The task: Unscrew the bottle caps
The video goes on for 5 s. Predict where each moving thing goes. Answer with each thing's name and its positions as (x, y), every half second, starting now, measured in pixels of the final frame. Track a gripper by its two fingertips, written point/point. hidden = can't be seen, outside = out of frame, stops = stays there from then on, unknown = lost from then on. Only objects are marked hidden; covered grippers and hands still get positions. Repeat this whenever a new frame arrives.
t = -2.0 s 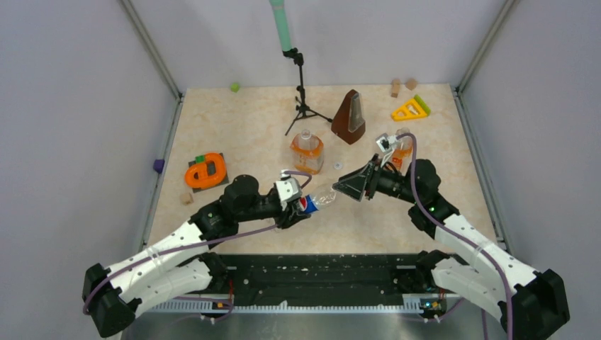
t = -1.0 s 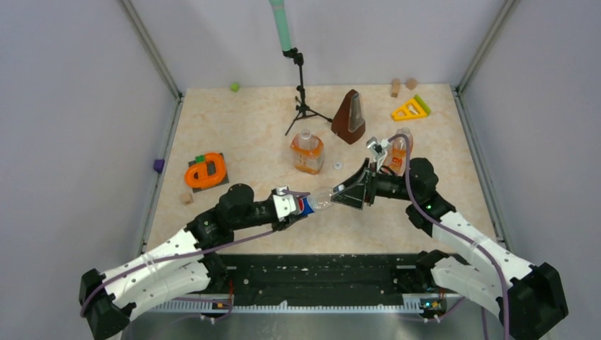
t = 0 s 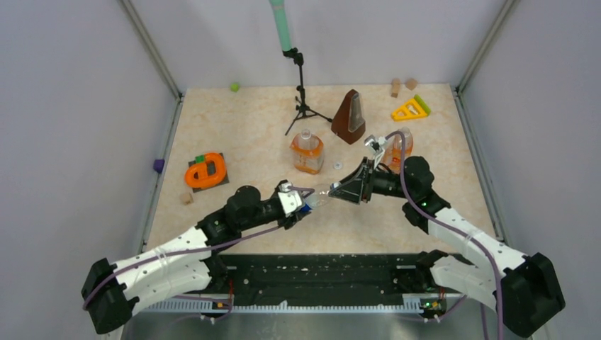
clear Pepsi bottle with blue label: (302, 206) (300, 206) (298, 207) (297, 208) (296, 210) (294, 211) (293, 211) stops
white bottle cap: (332, 189) (331, 192) (329, 195) (328, 198) (327, 201) (325, 205) (323, 205) (319, 199) stops
robot's left gripper: (303, 192)/(310, 210) (301, 200)/(306, 213) (294, 201)/(297, 214) (292, 205)/(295, 218) (292, 205)/(295, 218) (292, 206)/(295, 220) (292, 209)/(295, 222) (287, 207)/(291, 220) stops
robot's right gripper: (329, 192)/(331, 188) (327, 195)/(329, 191) (326, 197)/(329, 192) (327, 199)/(329, 193) (328, 201)/(329, 197) (327, 203)/(328, 200) (326, 212)/(326, 204) (318, 201)/(319, 195) (316, 203)/(319, 194) (313, 200)/(316, 191) (313, 197)/(315, 193)

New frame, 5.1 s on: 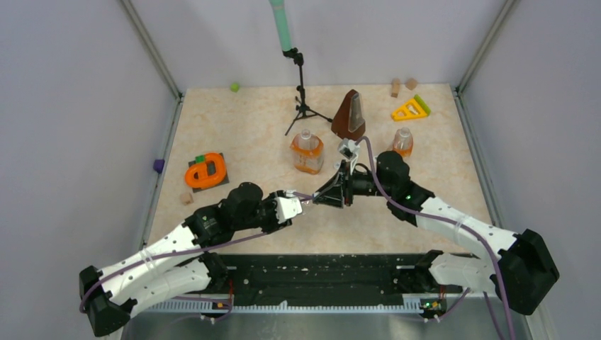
clear Pepsi bottle with blue label: (290, 209) (290, 209) (290, 209) (287, 212) (286, 216) (286, 225) (287, 220) (290, 213) stops
white bottle cap: (316, 195) (317, 194) (317, 197) (318, 202) (321, 206) (322, 212) (323, 209) (325, 205) stops
robot's left gripper: (286, 207)/(290, 220) (287, 206)/(291, 219) (287, 206)/(290, 219) (287, 208)/(291, 220) (290, 213)/(293, 225) (293, 223)/(294, 235) (291, 219)/(293, 231) (293, 203)/(296, 217) stops
robot's right gripper: (313, 198)/(315, 193) (315, 198)/(319, 189) (317, 196)/(318, 194) (318, 205)/(319, 200) (320, 208)/(320, 201) (323, 215)/(321, 208) (323, 217)/(321, 207) (322, 201)/(327, 182) (319, 186)/(327, 176) (324, 184)/(330, 180) (325, 198)/(327, 195)

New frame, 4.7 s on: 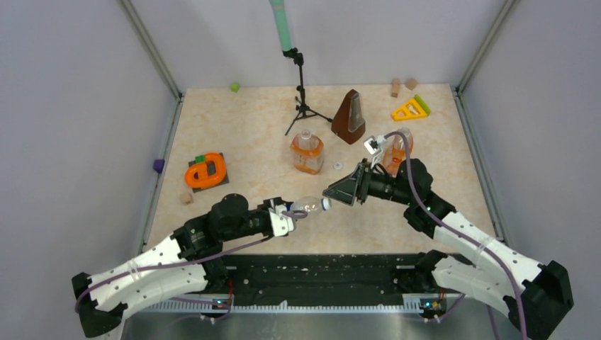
robot's left gripper: (294, 203)/(297, 218) (295, 204)/(298, 218) (294, 204)/(297, 219) (291, 201)/(295, 215) (296, 207)/(298, 220) (300, 221)/(299, 234) (291, 207)/(294, 221) (296, 207)/(299, 221) stops
robot's right gripper: (324, 191)/(328, 186) (325, 202)/(328, 198) (327, 204)/(328, 203) (321, 201)/(322, 196) (325, 205)/(324, 199) (329, 215)/(327, 209) (330, 210)/(330, 196) (325, 179)/(332, 168) (321, 194)/(328, 188) (327, 203)/(332, 198) (328, 208)/(330, 206)

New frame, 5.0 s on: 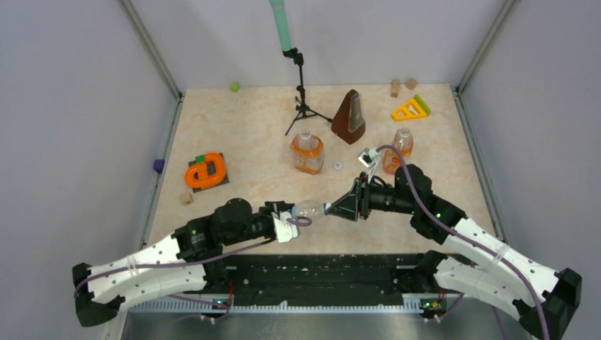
white bottle cap: (328, 209) (328, 209) (328, 203) (323, 195) (323, 198) (325, 205) (325, 204) (328, 202) (331, 205) (335, 210) (337, 211)
robot's left gripper: (295, 204)/(298, 219) (294, 206)/(298, 220) (292, 201)/(296, 215) (293, 202)/(296, 216) (284, 192)/(290, 206) (291, 200)/(295, 213) (290, 198)/(293, 212) (290, 200)/(294, 214) (298, 204)/(300, 218) (298, 208)/(300, 221) (302, 217)/(303, 230)
robot's right gripper: (328, 209)/(331, 205) (329, 209)/(331, 206) (329, 204)/(329, 198) (331, 206)/(332, 196) (338, 183)/(347, 169) (321, 196)/(327, 192) (323, 201)/(326, 199) (326, 204)/(327, 201) (334, 209)/(333, 203) (335, 211)/(335, 206) (338, 218)/(337, 213)

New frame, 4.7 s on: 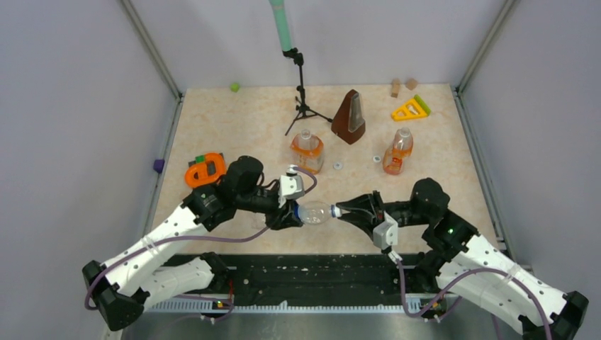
clear Pepsi bottle with blue label: (299, 214) (299, 212) (300, 209) (292, 201) (284, 194) (287, 200) (287, 201) (286, 200) (286, 200) (288, 201) (291, 205)
white bottle cap: (336, 211) (338, 210) (340, 209) (328, 195) (316, 183) (322, 198) (323, 199) (323, 198) (324, 198) (327, 198) (338, 203)
robot's left gripper: (300, 210)/(302, 223) (305, 216)/(305, 229) (303, 210)/(304, 222) (284, 194)/(289, 206) (276, 188)/(282, 200) (287, 196)/(291, 209) (287, 194)/(291, 207) (286, 193)/(290, 206) (286, 193)/(291, 206) (286, 189)/(292, 202) (294, 199)/(297, 213)
robot's right gripper: (337, 213)/(336, 207) (340, 218)/(339, 213) (341, 214)/(340, 209) (338, 226)/(336, 193) (328, 184)/(345, 159) (331, 177)/(341, 177) (323, 187)/(328, 189) (323, 192)/(326, 193) (324, 196)/(325, 197) (325, 189)/(327, 186) (339, 206)/(338, 198)

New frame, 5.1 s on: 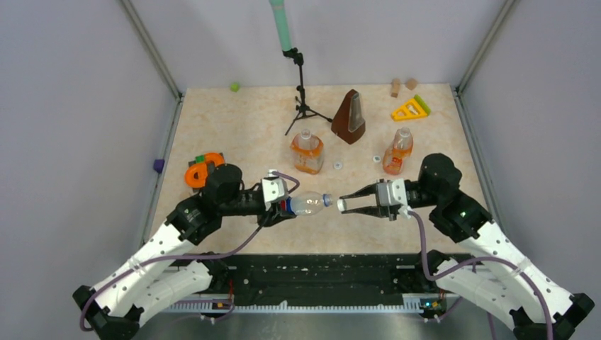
clear Pepsi bottle with blue label: (292, 206) (288, 200) (285, 195) (282, 191) (285, 191) (288, 191) (290, 190) (294, 184) (315, 178) (325, 178) (327, 178)
white bottle cap: (341, 205) hidden hidden hidden hidden hidden hidden (355, 184) stops
robot's left gripper: (293, 201)/(296, 215) (277, 189)/(284, 202) (283, 184)/(290, 196) (283, 184)/(291, 196) (284, 182)/(291, 193) (289, 185)/(296, 197) (290, 185)/(297, 197) (284, 177)/(300, 201) (267, 169)/(289, 189) (260, 167)/(285, 185) (259, 167)/(284, 185)
robot's right gripper: (341, 206)/(340, 199) (350, 171)/(355, 169) (353, 184)/(358, 183) (345, 179)/(360, 177) (338, 163)/(348, 155) (315, 179)/(324, 169) (311, 178)/(317, 171) (313, 171)/(316, 169) (322, 158)/(328, 155) (326, 163)/(332, 160) (321, 166)/(336, 157)

